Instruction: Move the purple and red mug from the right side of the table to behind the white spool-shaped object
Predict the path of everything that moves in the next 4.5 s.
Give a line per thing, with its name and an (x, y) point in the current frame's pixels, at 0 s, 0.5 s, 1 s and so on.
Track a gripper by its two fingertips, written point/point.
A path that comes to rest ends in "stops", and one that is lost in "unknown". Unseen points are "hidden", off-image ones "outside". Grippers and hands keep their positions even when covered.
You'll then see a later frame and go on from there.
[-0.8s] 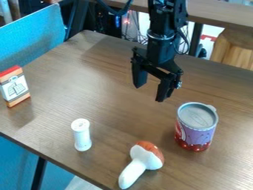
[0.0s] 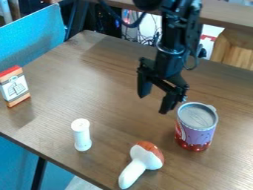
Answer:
purple and red mug: (196, 127) (196, 127) (196, 127) (183, 128) (170, 129) (154, 124) (125, 100) (98, 90) (96, 90) (94, 90)
black robot gripper: (144, 96)/(163, 113) (189, 92)/(213, 113) (201, 109)/(225, 132) (183, 113)/(207, 134) (165, 116)/(189, 136) (146, 111)/(169, 131) (117, 87)/(137, 102) (85, 80)/(105, 92) (69, 87)/(88, 99) (54, 93)/(72, 105)

